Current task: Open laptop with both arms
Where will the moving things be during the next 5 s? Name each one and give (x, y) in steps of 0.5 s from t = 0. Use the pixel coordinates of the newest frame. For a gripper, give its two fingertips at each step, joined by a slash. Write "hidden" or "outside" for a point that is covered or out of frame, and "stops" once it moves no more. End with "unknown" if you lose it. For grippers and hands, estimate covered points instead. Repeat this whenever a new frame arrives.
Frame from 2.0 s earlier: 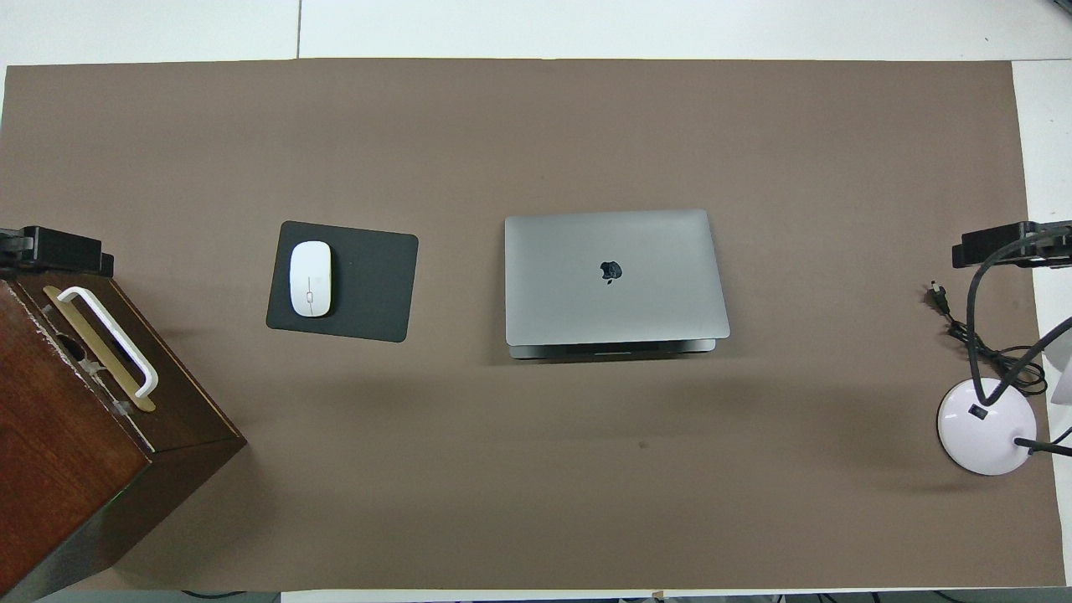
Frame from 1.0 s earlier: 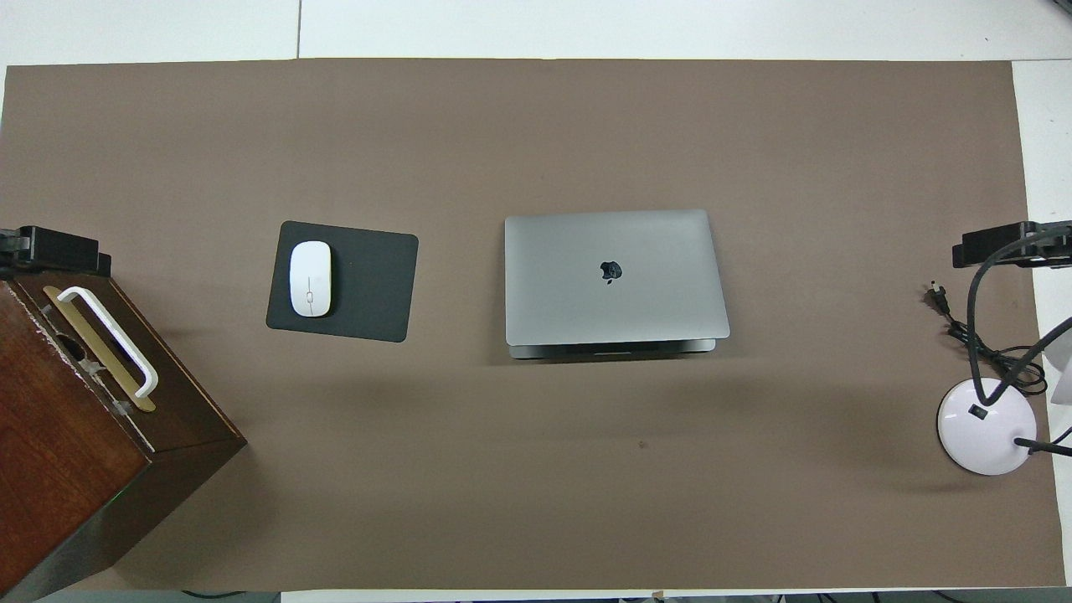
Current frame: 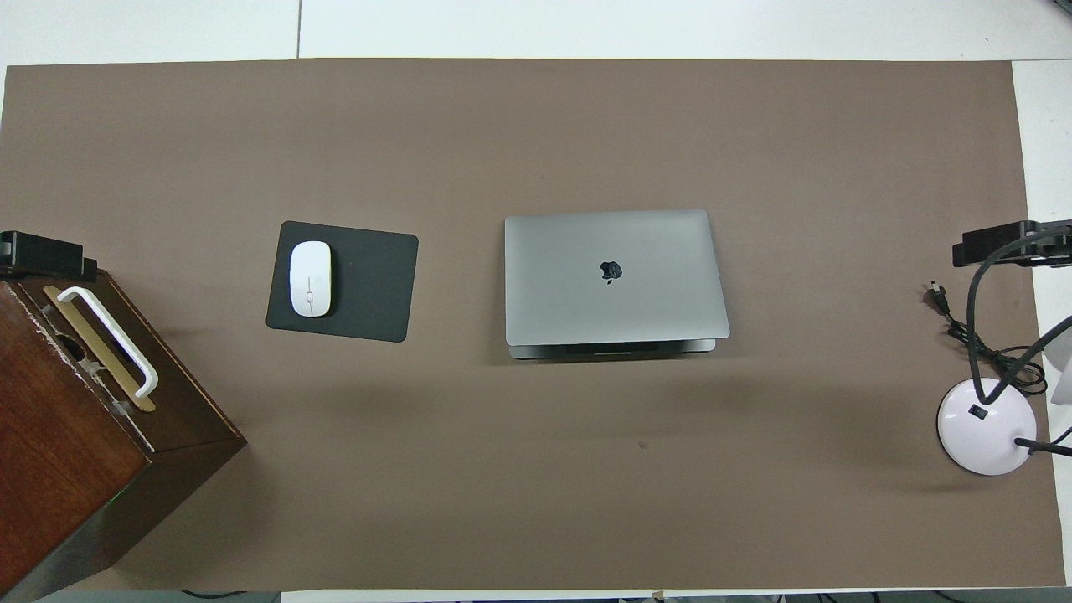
robot's left gripper: (84, 270)/outside (84, 269)/(9, 279) (59, 261)/(58, 261) (65, 225)/(64, 225) (147, 236)/(146, 236) (260, 284)/(260, 284) (326, 339)/(325, 339) (384, 363)/(383, 363) (434, 372)/(433, 372) (470, 368)/(469, 367) (487, 367)/(486, 367)
robot's right gripper: (1053, 255)/(961, 254) (1053, 255)/(961, 255) (1061, 255)/(969, 255) (1061, 249)/(969, 249) (1048, 240)/(965, 240) (1037, 228)/(955, 227) (916, 223)/(846, 211) (810, 267)/(748, 248) (684, 303)/(632, 273) (652, 308)/(625, 262) (643, 330)/(627, 277)

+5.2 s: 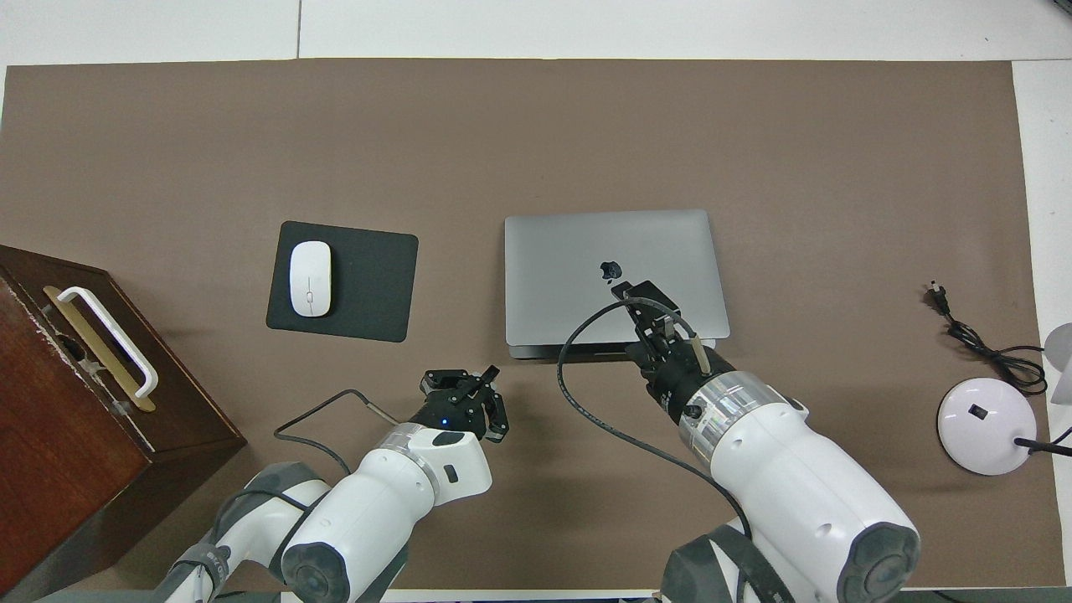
robot's left gripper: (495, 369)/(494, 368) (514, 381)/(514, 381) (524, 375)/(523, 374) (523, 355)/(523, 355) (520, 347)/(520, 346) stops

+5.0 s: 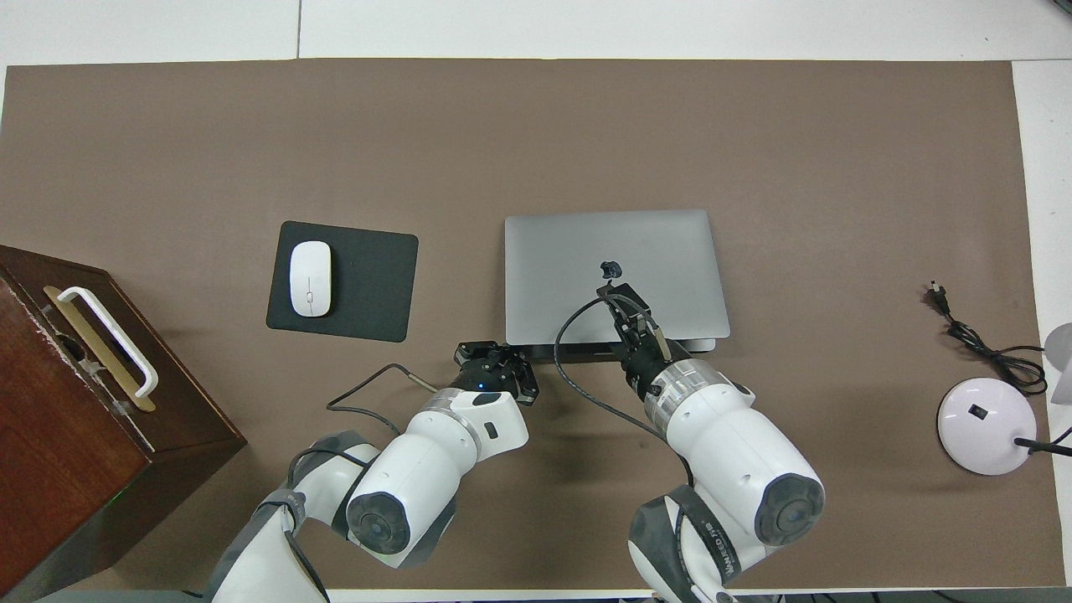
robot's right gripper: (615, 340)/(603, 290) (611, 333)/(599, 283) (609, 329)/(597, 279) (611, 318)/(600, 266) (603, 302)/(590, 247) (591, 287)/(575, 227) (595, 267)/(578, 203) (610, 245)/(593, 177) (617, 221)/(599, 151) (639, 199)/(620, 128) (655, 184)/(635, 111)

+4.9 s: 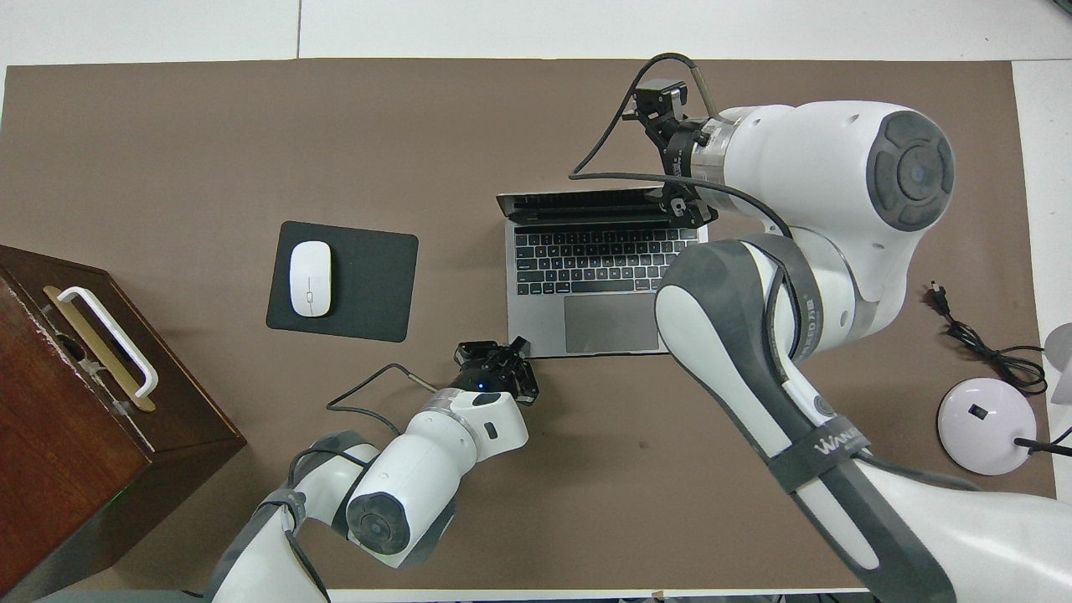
robot's left gripper: (522, 339)/(521, 339) (522, 339)/(521, 339) (522, 339)/(521, 339) (522, 339)/(521, 339) (517, 326)/(517, 326) (511, 306)/(510, 306) (489, 293)/(489, 293) (436, 273)/(436, 273) (344, 253)/(343, 253) (239, 265)/(238, 265) (112, 284)/(111, 284)
robot's right gripper: (651, 188)/(631, 116) (664, 177)/(643, 105) (677, 172)/(653, 100) (727, 160)/(692, 92) (791, 154)/(742, 98) (886, 162)/(816, 123) (1009, 162)/(913, 159) (1056, 165)/(956, 170) (1062, 177)/(961, 181) (1062, 179)/(961, 183) (1056, 188)/(957, 192)

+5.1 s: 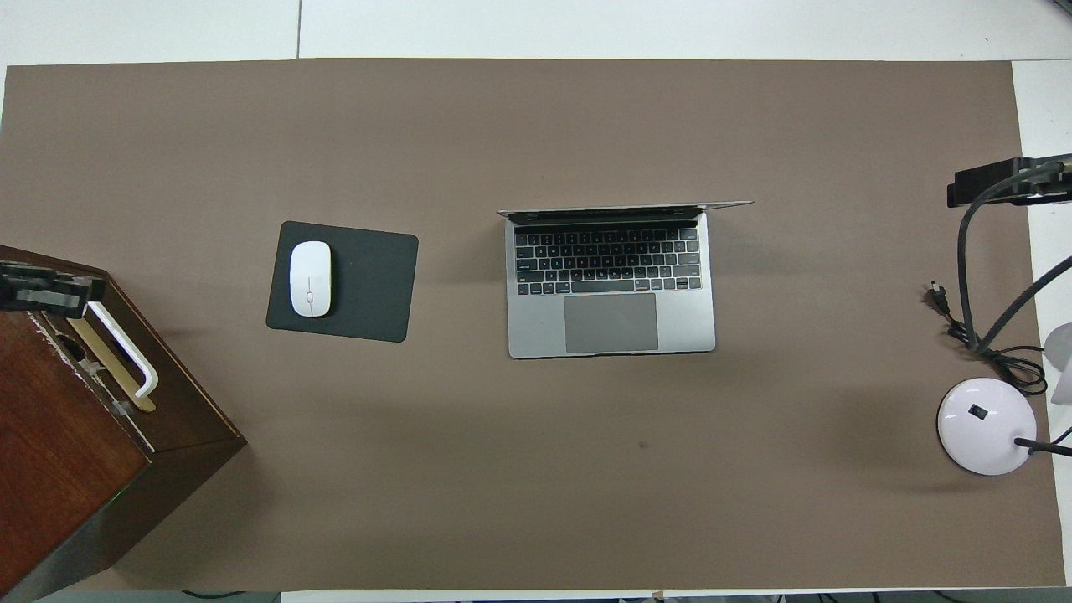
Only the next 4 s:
robot's left gripper: (95, 288)/(92, 287) (79, 295)/(6, 283) (75, 296)/outside (89, 294)/(2, 283) (88, 267)/outside (101, 270)/(9, 269) (96, 265)/(3, 270) stops
robot's right gripper: (1056, 190)/(957, 194) (1054, 213)/(955, 217) (1051, 231)/(953, 234) (1053, 242)/(955, 246) stops

